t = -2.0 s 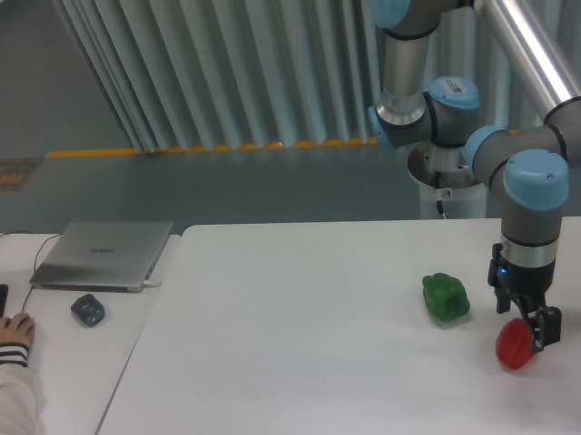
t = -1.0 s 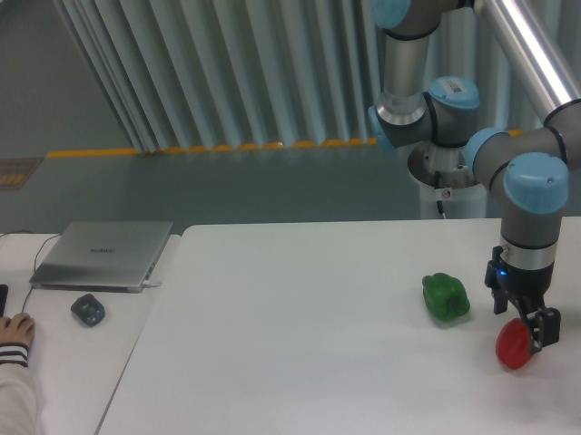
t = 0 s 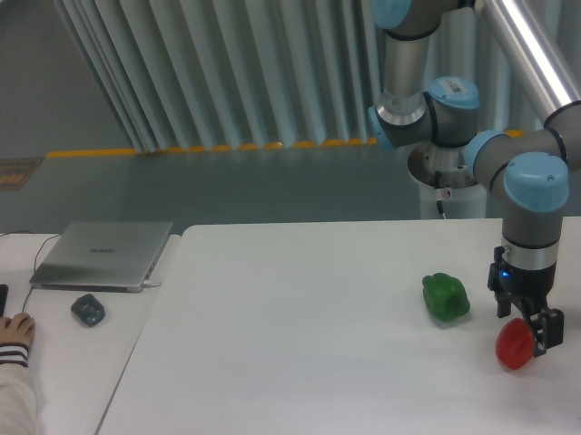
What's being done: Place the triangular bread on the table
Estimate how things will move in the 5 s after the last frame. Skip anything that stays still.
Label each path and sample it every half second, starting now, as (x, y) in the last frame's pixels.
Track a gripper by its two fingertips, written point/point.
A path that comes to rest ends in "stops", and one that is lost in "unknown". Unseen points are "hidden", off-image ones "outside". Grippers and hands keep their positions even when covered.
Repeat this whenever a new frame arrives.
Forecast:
gripper: (539, 352)/(505, 316) (564, 345)/(528, 311) outside outside outside outside outside outside outside outside outside

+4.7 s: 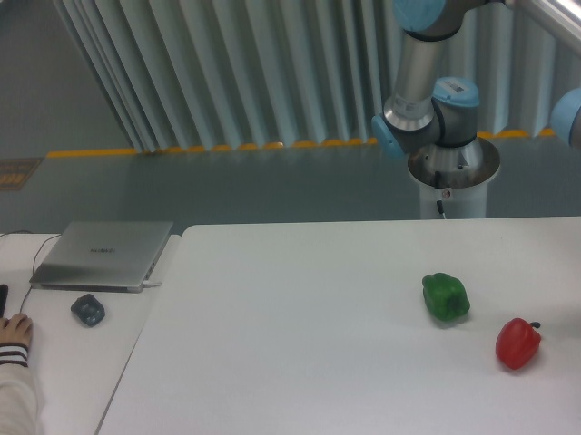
triangular bread: hidden hidden hidden hidden hidden (537, 313) (479, 346) (451, 348) (449, 344) (416, 346) (415, 343)
brown egg: hidden hidden hidden (577, 323) (561, 294) (545, 265) (532, 236) (520, 212) hidden hidden hidden
gripper: outside outside outside outside outside (542, 275)/(542, 275) (460, 320)/(460, 320) (484, 334)/(436, 309) (493, 334)/(447, 309) (504, 323)/(452, 299) (510, 329)/(456, 308)

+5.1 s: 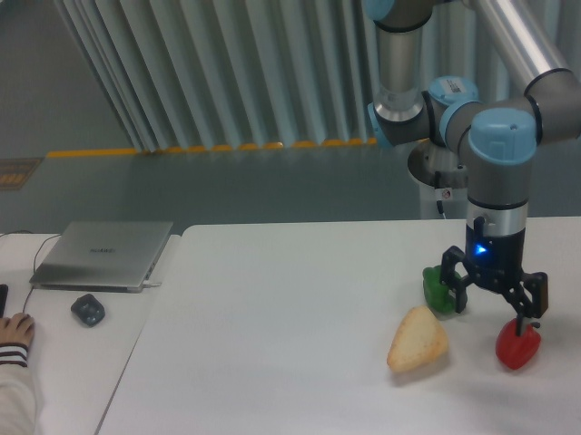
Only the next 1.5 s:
gripper: (518, 330)/(463, 310) (559, 333)/(511, 306) outside/(560, 315) outside/(564, 318)

